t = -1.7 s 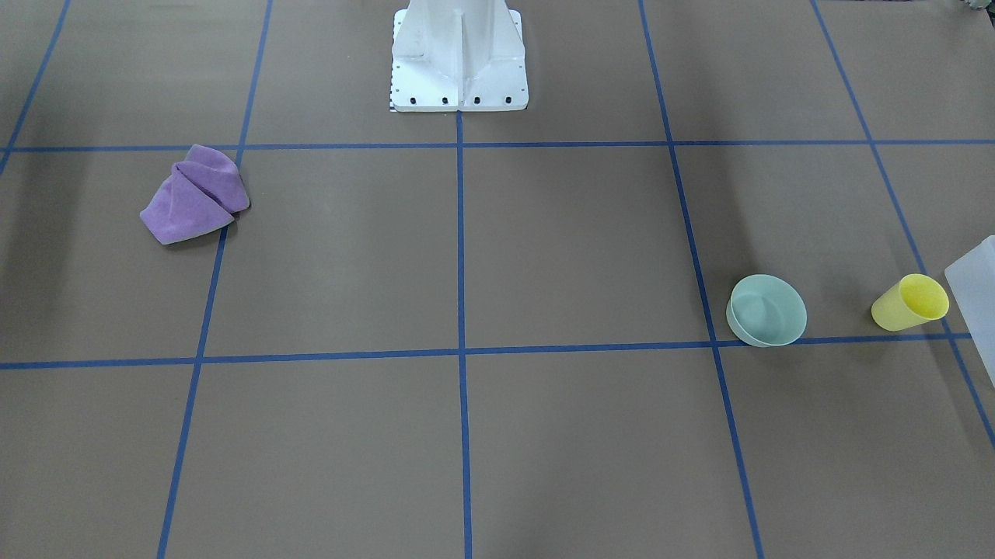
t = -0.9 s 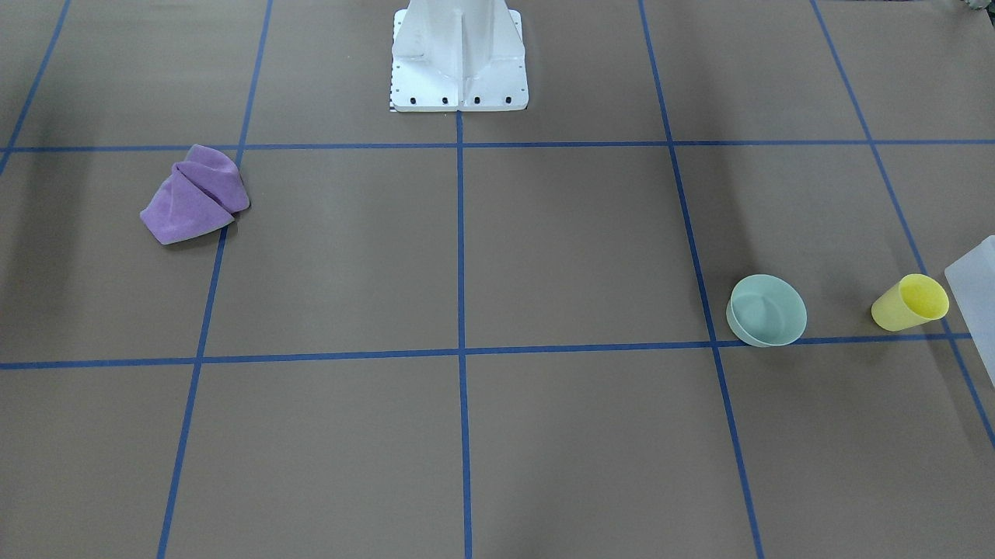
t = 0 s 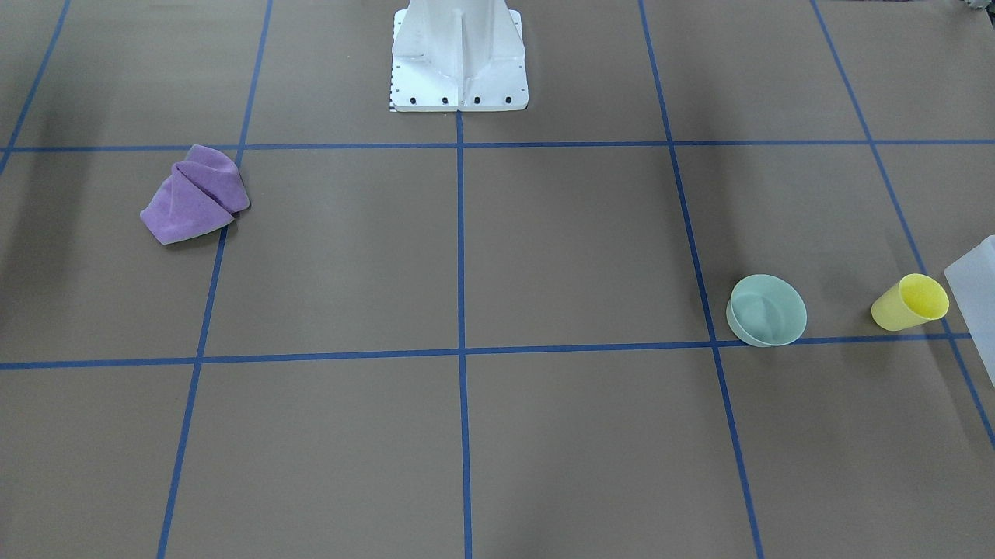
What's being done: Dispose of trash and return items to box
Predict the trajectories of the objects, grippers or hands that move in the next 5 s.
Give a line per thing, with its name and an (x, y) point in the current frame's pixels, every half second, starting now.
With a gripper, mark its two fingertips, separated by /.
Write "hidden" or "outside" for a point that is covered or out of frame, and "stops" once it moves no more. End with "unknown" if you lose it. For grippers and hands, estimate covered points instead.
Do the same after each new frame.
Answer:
robot's left gripper: outside outside outside/(974, 232) (966, 285)/(908, 264) (924, 314)/(876, 293) (899, 309)/(878, 299) (892, 293)/(891, 293) (975, 286)/(974, 286) outside outside outside

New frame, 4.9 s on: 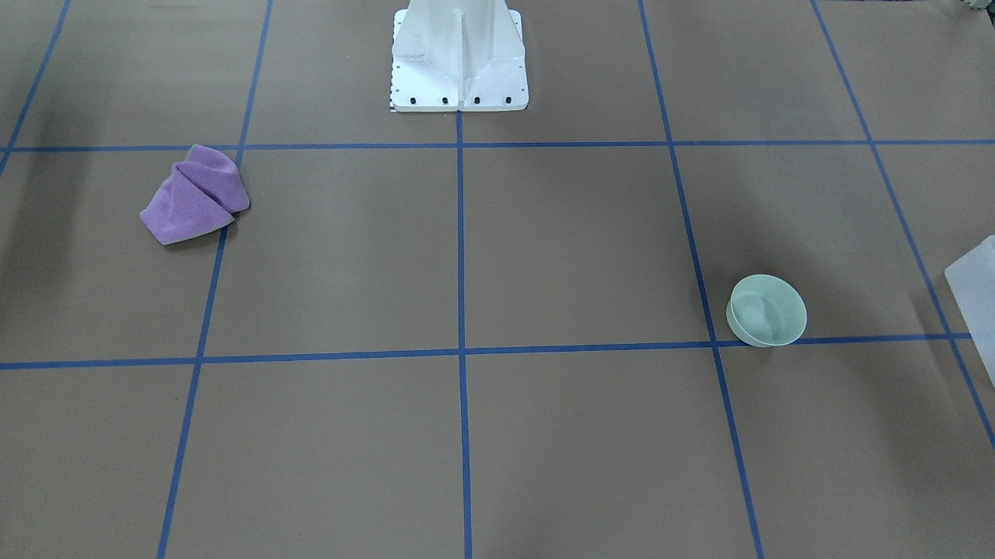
robot's left gripper: outside outside outside outside outside outside (925, 304)/(868, 290) (828, 298)/(774, 286) (816, 314)/(766, 302) (787, 313)/(762, 307) (785, 315)/(783, 315)

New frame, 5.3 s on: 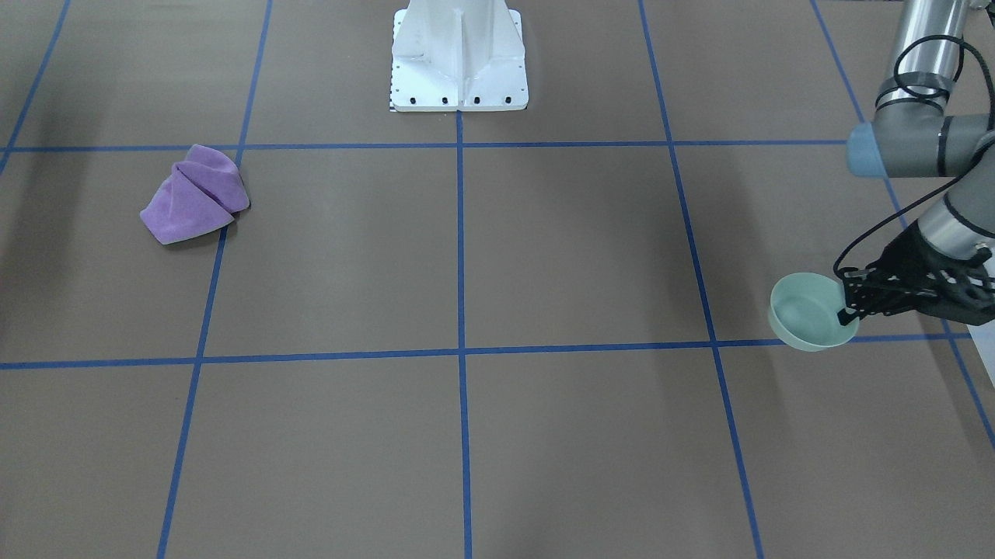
robot's left gripper: (837, 321)/(835, 320) outside outside outside outside outside outside outside outside outside outside
robot's right gripper: outside outside outside outside outside outside outside outside outside (13, 201)/outside (133, 209)/(72, 205)

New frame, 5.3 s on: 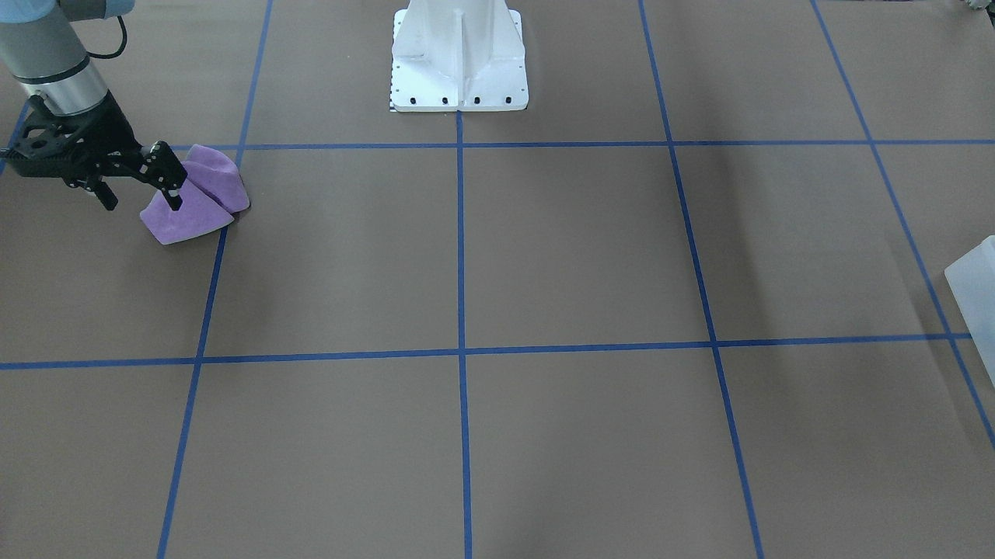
purple cloth: (194, 197) (194, 197) (194, 197) (156, 201) (103, 206) (50, 210) hidden hidden hidden hidden hidden
robot's right gripper: (172, 190)/(112, 188) (192, 163)/(134, 161) (193, 156)/(160, 155) (178, 157)/(176, 157) (123, 168)/(121, 168) outside outside outside outside outside outside

